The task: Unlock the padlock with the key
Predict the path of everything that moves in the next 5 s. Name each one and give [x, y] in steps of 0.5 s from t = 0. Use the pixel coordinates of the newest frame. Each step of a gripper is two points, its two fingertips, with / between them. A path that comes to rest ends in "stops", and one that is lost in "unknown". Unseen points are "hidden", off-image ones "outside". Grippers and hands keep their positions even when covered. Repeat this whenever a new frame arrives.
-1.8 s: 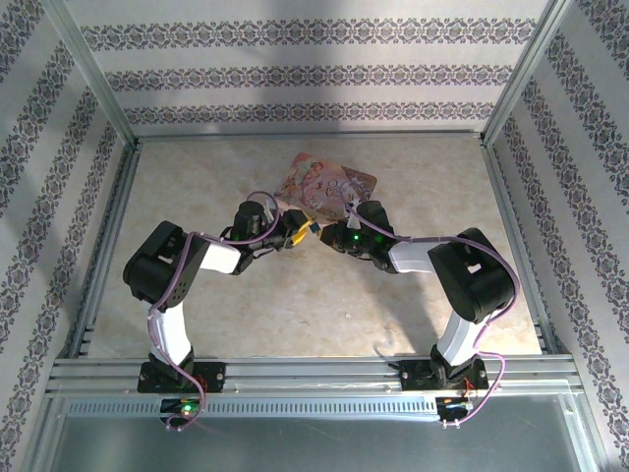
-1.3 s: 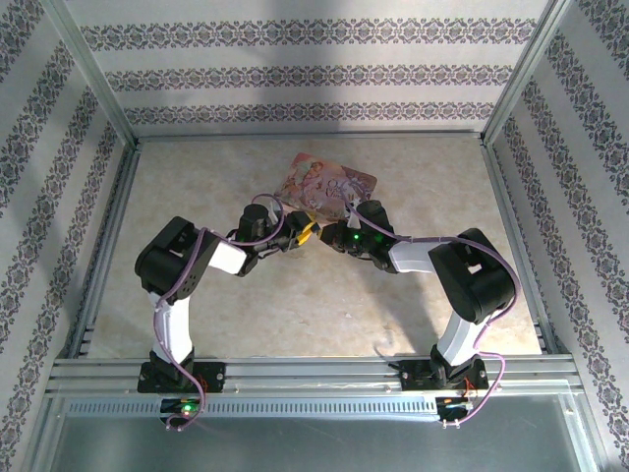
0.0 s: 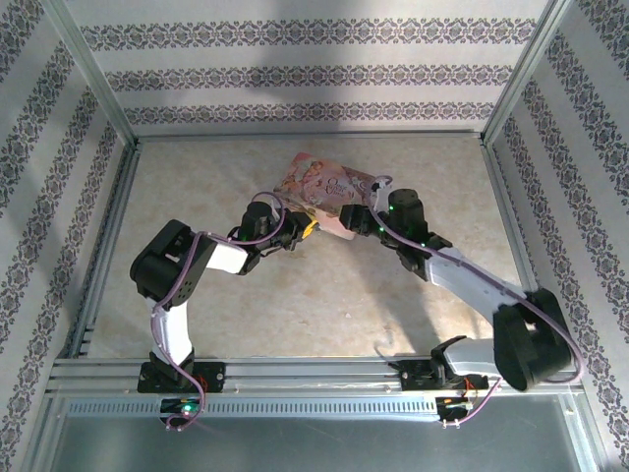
robot's right gripper: [341, 209]/[354, 210] [334, 232]/[356, 207] [332, 248]/[344, 216] [323, 243]/[331, 221] [320, 237]/[325, 223] [320, 233]/[322, 226] [319, 229]/[320, 227] stops

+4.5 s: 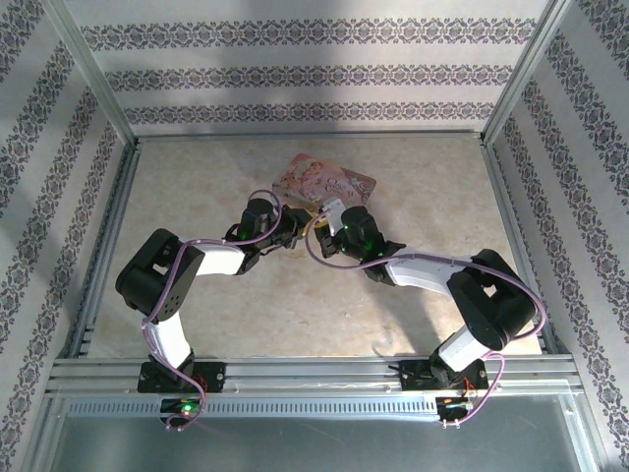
pink illustrated tin box: [324, 193] [324, 196] [324, 199] [324, 203] stops
robot's left gripper: [313, 219]/[314, 218] [312, 218]/[313, 217] [316, 225]/[317, 223] [313, 236]/[314, 235] [315, 236]/[319, 233] [318, 236]/[323, 232] [314, 234]/[322, 228] [284, 227]/[297, 218] [271, 186]/[287, 178] [279, 195]/[293, 190] [279, 206]/[291, 200]
robot's right gripper: [317, 227]/[317, 227] [316, 226]/[316, 226] [325, 220]/[336, 216] [345, 214]/[359, 211] [342, 213]/[356, 210] [343, 215]/[356, 212] [344, 214]/[359, 210] [357, 209]/[376, 207] [364, 210]/[386, 220] [355, 206]/[371, 220] [351, 201]/[365, 214]

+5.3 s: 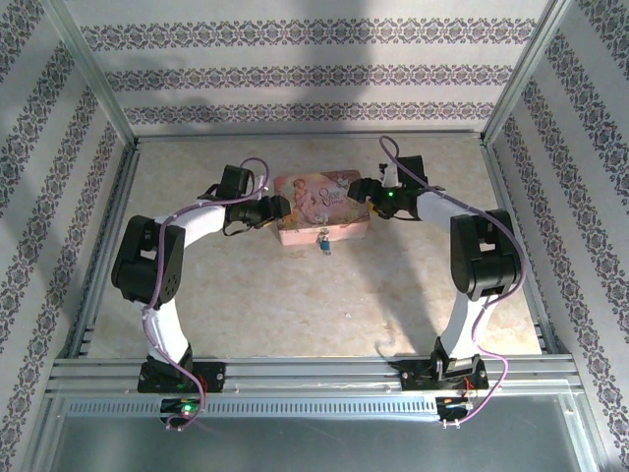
robot's left gripper: [278, 218]/[291, 212] [280, 232]/[295, 225] [266, 212]/[284, 207] [287, 202]/[303, 198] [298, 208]/[313, 204] [298, 208]/[313, 204] [298, 208]/[313, 204] [296, 209]/[312, 205] stops
robot's right gripper: [347, 195]/[363, 206] [341, 189]/[359, 199] [358, 191]/[379, 198] [350, 240]/[366, 243] [336, 249]/[346, 251] [333, 246]/[340, 247] [329, 244]/[334, 245] [333, 244]/[334, 244] [336, 243]/[336, 243] stops

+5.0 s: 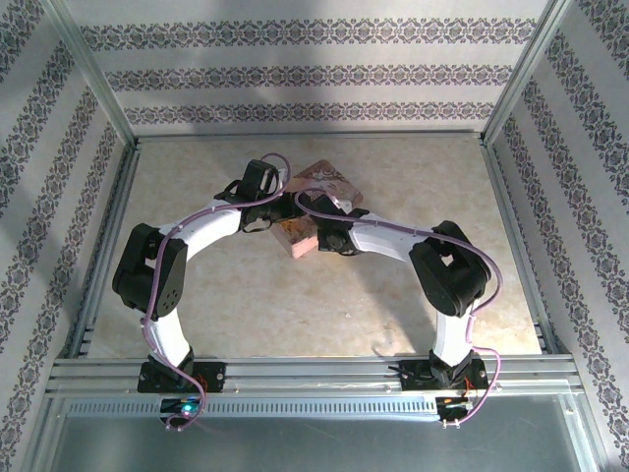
small silver key: hidden hidden hidden [332, 247] [332, 247] [323, 245] [320, 245] stops
robot's right gripper: [336, 239]/[337, 239] [324, 247]/[341, 247] [324, 240]/[348, 239] [335, 230]/[351, 234] [323, 229]/[344, 235] [312, 228]/[331, 234] [311, 229]/[328, 235] [330, 229]/[346, 233] [325, 229]/[339, 232] [321, 227]/[332, 229] [317, 226]/[327, 228]

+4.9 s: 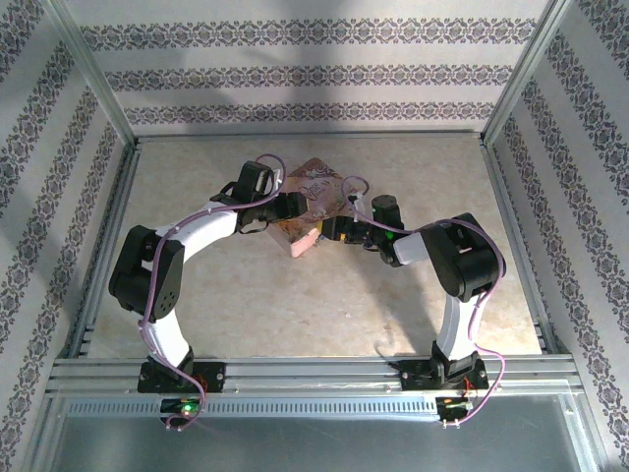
robot's right gripper: [317, 226]/[327, 228] [319, 229]/[326, 230] [320, 234]/[326, 235] [323, 236]/[326, 236] [324, 237]/[327, 237] [325, 237]/[327, 237] [330, 236]/[330, 236] [334, 234]/[334, 234] [335, 233]/[335, 233] [341, 232]/[341, 232] [341, 225]/[346, 231]

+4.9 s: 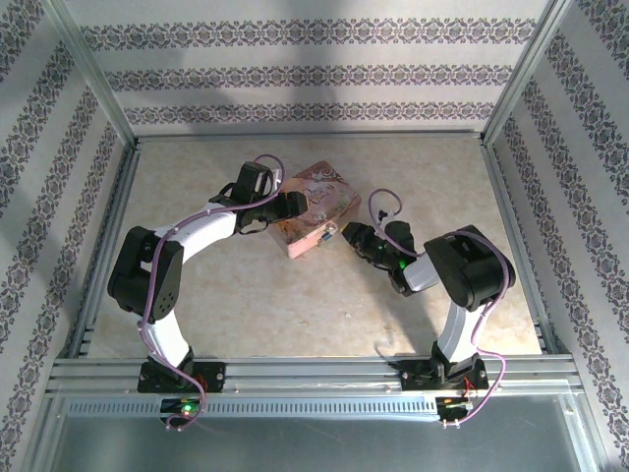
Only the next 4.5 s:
small blue padlock: [327, 235] [327, 235] [327, 236] [326, 240] [325, 244] [326, 243] [332, 239] [337, 230] [346, 227] [356, 231]
small silver key: [321, 242] [321, 242] [321, 243] [320, 246] [319, 250] [320, 249] [326, 245] [330, 235] [341, 233] [352, 237]
robot's left gripper: [290, 211]/[305, 206] [290, 211]/[305, 206] [290, 211]/[305, 206] [289, 211]/[304, 207] [289, 211]/[304, 207] [289, 211]/[304, 207] [289, 212]/[304, 207] [289, 212]/[305, 207] [285, 206]/[304, 201] [247, 177]/[278, 176]
robot's right gripper: [343, 228]/[346, 233] [337, 228]/[345, 233] [330, 224]/[337, 228] [329, 226]/[334, 228] [328, 233]/[330, 234] [330, 234]/[330, 234] [338, 229]/[338, 229] [345, 222]/[345, 222] [351, 219]/[351, 219] [364, 214]/[364, 214]

